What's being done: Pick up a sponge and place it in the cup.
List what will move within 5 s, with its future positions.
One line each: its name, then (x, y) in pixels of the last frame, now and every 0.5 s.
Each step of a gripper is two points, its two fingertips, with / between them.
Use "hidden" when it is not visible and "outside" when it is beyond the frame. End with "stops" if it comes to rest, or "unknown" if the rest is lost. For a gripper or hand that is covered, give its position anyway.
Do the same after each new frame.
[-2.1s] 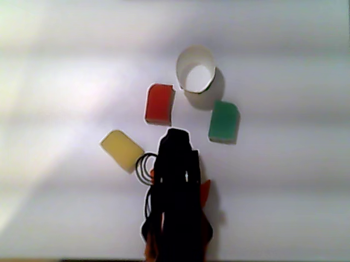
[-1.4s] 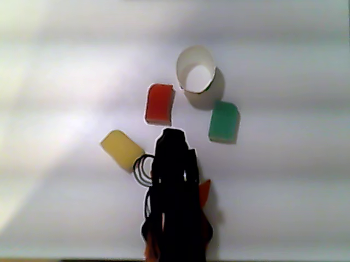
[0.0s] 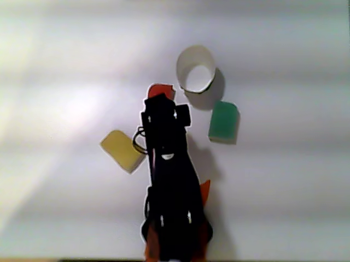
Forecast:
black robot gripper: (162, 118)/(167, 117) (153, 117)/(157, 115) (163, 97)/(167, 94) (155, 92)/(173, 86) (142, 91)/(171, 83) (142, 98)/(171, 91) (142, 104)/(172, 98) (143, 104)/(170, 100) (143, 104)/(166, 99) (144, 104)/(163, 99) (142, 73)/(160, 67)

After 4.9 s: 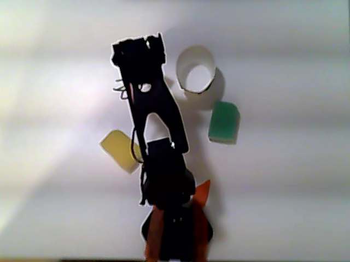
red sponge: hidden hidden (196, 59) (198, 57) (199, 66) (194, 68) (192, 67) stops
black robot gripper: (139, 76)/(157, 70) (157, 63)/(175, 58) (179, 60)/(197, 59) (189, 56)/(207, 57) (187, 55)/(212, 56) (181, 54)/(207, 54) (179, 54)/(199, 54) (172, 73)/(181, 73) (170, 87)/(174, 87) (170, 101)/(174, 101) (172, 124)/(176, 124)

